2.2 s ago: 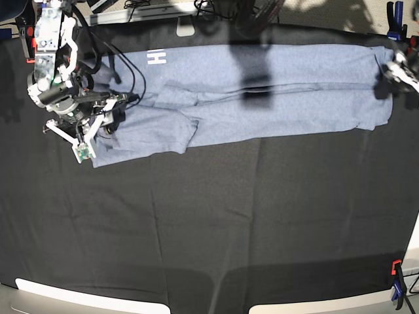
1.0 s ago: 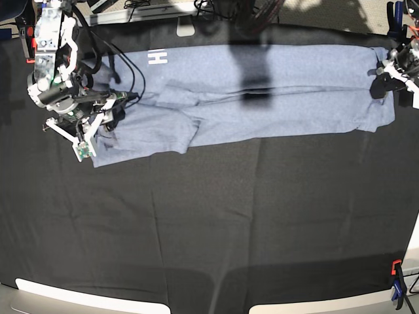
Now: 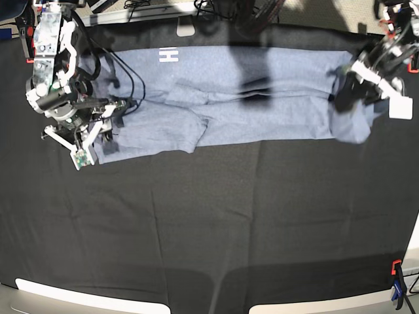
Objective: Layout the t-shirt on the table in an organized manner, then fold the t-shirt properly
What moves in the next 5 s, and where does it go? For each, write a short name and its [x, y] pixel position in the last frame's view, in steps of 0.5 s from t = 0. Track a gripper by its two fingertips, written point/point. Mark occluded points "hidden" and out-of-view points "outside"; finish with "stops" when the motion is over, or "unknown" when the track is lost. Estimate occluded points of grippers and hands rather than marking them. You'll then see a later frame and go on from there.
blue t-shirt: [222, 99] [213, 99] [196, 101] [191, 101] [188, 100] stops
robot's left gripper: [336, 109]/[335, 109] [265, 103]/[264, 103] [216, 116]/[214, 116] [179, 120]/[162, 109] [216, 137]/[198, 125] [248, 135]/[229, 127] [224, 115]/[224, 115] [187, 87]/[176, 75] [222, 126]/[206, 113] [223, 115]/[207, 103] [210, 151]/[193, 141]

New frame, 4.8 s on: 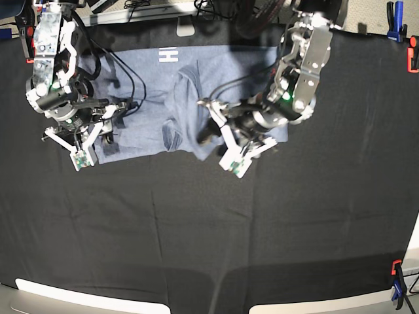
blue t-shirt: [185, 99] [185, 99] [185, 99] [185, 99] [185, 99] [185, 99] [186, 99] [187, 99] [184, 104] [200, 112] [223, 113]
robot's left gripper: [220, 149]/[204, 140] [200, 156]/[183, 146] [200, 139]/[185, 127] [191, 169]/[173, 155] [267, 163]/[249, 154] [327, 141]/[311, 136] [327, 139]/[311, 134] [326, 134]/[310, 129] [329, 130]/[313, 124] [328, 121]/[312, 115] [328, 120]/[312, 114]
robot's right gripper: [108, 144]/[92, 149] [114, 146]/[99, 150] [114, 143]/[98, 148] [114, 143]/[98, 148] [76, 141]/[62, 142] [67, 106]/[55, 105] [100, 101]/[89, 101] [125, 123]/[113, 122] [123, 120]/[122, 120] [163, 147]/[161, 147] [249, 140]/[247, 140]

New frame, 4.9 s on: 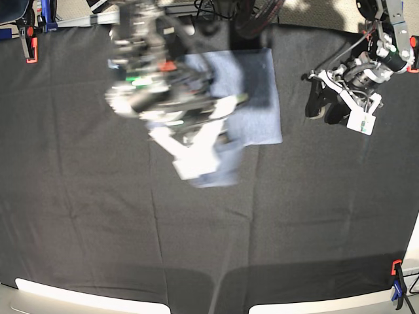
blue t-shirt: [220, 113] [233, 111] [242, 109] [242, 109] [242, 109] [241, 111] [246, 118] [254, 127] stops
robot's left gripper: [328, 120]/[312, 114] [328, 120]/[312, 114] [328, 120]/[312, 114] [309, 122]/[309, 122] [263, 57]/[263, 57] [231, 39]/[231, 39] [266, 83]/[266, 83] [293, 118]/[293, 118] [306, 127]/[306, 127] [350, 78]/[350, 78] [351, 0]/[351, 0]
robot's right gripper: [236, 143]/[234, 144] [290, 126]/[278, 133] [325, 134]/[308, 146] [266, 182]/[256, 188] [216, 202]/[216, 202] [220, 180]/[220, 180] [202, 159]/[202, 159] [212, 117]/[212, 118] [198, 107]/[198, 107] [157, 72]/[156, 72] outside

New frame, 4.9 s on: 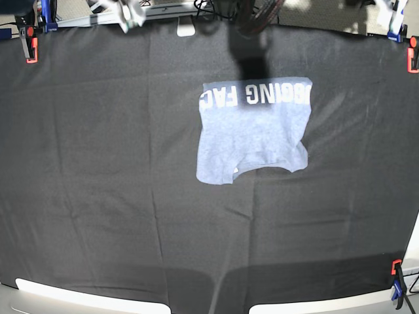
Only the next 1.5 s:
robot's left gripper: [349, 5]/[349, 5] outside outside outside

